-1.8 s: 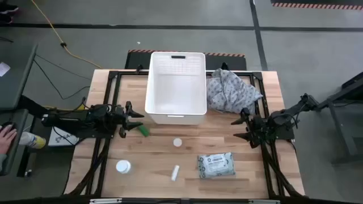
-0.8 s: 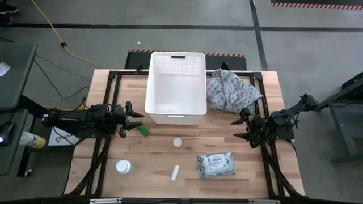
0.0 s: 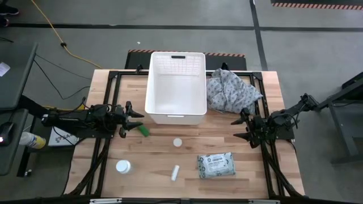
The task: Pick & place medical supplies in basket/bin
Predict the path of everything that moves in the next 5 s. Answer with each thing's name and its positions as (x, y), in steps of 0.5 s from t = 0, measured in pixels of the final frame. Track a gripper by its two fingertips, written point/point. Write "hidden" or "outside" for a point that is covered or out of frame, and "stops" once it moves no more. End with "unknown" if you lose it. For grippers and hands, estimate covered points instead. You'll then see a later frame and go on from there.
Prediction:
robot's left gripper: (144, 117)/(142, 125) (144, 118)/(142, 125) (140, 120)/(135, 124) (113, 121)/(102, 128) (96, 117)/(84, 125) (95, 117)/(82, 125) (96, 118)/(84, 125) stops
robot's right gripper: (233, 135)/(230, 125) (233, 135)/(230, 125) (236, 132)/(233, 122) (283, 125)/(277, 111) (277, 121)/(269, 105) (269, 114)/(262, 96) (257, 119)/(251, 102) (236, 110)/(235, 97) (238, 129)/(237, 119) (240, 147)/(242, 141) (230, 155)/(233, 150)

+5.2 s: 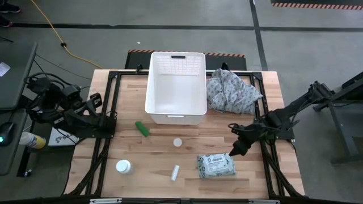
patterned pack of wipes: (216, 165) (216, 165) (216, 165) (216, 165) (214, 166) (213, 166) (214, 169) (212, 172) (207, 172) (197, 165) (198, 156)
robot's left gripper: (99, 118)/(87, 125) (102, 120)/(91, 126) (103, 121)/(93, 127) stops
robot's right gripper: (229, 156)/(232, 152) (230, 154)/(234, 151) (228, 162)/(233, 158) (225, 164)/(230, 160) (224, 165)/(230, 161) (223, 166)/(229, 161) (224, 164)/(227, 162) (220, 164)/(222, 163) (215, 166)/(216, 165) (202, 159)/(203, 159) (199, 144)/(199, 144)

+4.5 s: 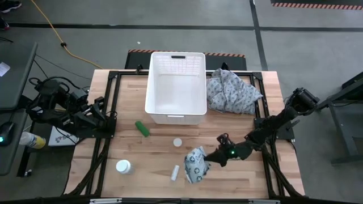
patterned pack of wipes: (197, 165) (198, 156) (200, 147) (200, 144) (200, 139) (195, 127) (193, 108) (194, 101) (193, 92) (187, 83) (175, 76)
robot's right gripper: (202, 159)/(203, 159) (199, 144)/(199, 144) (199, 137)/(198, 136) (197, 137)/(196, 136) (198, 133)/(197, 132) (202, 117)/(202, 115) (207, 96)/(208, 94) (210, 91)/(212, 89) (210, 87)/(212, 85) (204, 72)/(206, 71) (191, 66)/(192, 65)

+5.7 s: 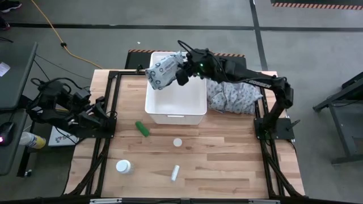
patterned pack of wipes: (166, 71) (170, 67) (170, 69) (169, 72) (169, 75) (171, 76) (172, 79) (172, 85) (171, 90) stops
robot's left gripper: (109, 120)/(100, 126) (110, 119)/(102, 125) (111, 120)/(103, 126) (112, 121)/(104, 127) (112, 119)/(106, 125) (112, 119)/(106, 125) (113, 118)/(107, 124) (114, 117)/(107, 123) stops
robot's right gripper: (180, 65)/(181, 63) (184, 65)/(186, 64) (184, 69)/(186, 69) (183, 70)/(185, 69) (182, 71)/(184, 71) (184, 68)/(186, 66) (184, 68)/(185, 67) (178, 75)/(179, 73) (176, 80)/(177, 78) (175, 80)/(175, 78) (173, 83)/(173, 81)

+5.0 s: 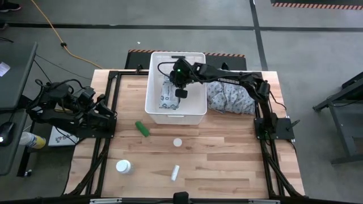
patterned pack of wipes: (171, 93) (172, 95) (172, 97) (173, 97) (175, 97) stops
robot's left gripper: (115, 115)/(109, 121) (115, 114)/(109, 121) (115, 114)/(110, 121) (115, 115)/(110, 121) (115, 115)/(110, 121) (115, 115)/(110, 121) (115, 115)/(110, 122) (115, 115)/(111, 121) (117, 112)/(113, 117) (118, 115)/(118, 118) (124, 120)/(126, 123)
robot's right gripper: (173, 83)/(173, 81) (174, 84)/(174, 82) (175, 86)/(175, 85) (175, 86)/(175, 84) (174, 87)/(175, 83) (172, 85)/(172, 82) (168, 86)/(169, 82) (162, 80)/(163, 75) (161, 75)/(162, 70) (162, 69)/(164, 64) (161, 67)/(163, 62)

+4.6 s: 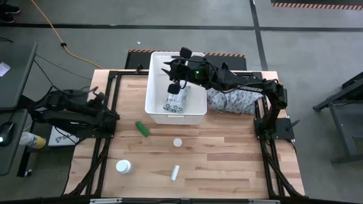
robot's left gripper: (119, 117)/(120, 119) (124, 121)/(127, 123) (128, 123)/(132, 126) (137, 124)/(141, 127) (137, 126)/(143, 127) (136, 126)/(142, 126) (135, 130)/(142, 130) (138, 130)/(145, 130) (138, 131)/(146, 130) (138, 128)/(145, 128) (136, 127)/(144, 127)
robot's right gripper: (162, 68)/(164, 63) (161, 67)/(163, 62) (162, 69)/(164, 64) (165, 70)/(168, 65) (174, 63)/(176, 59) (190, 45)/(193, 41) stops

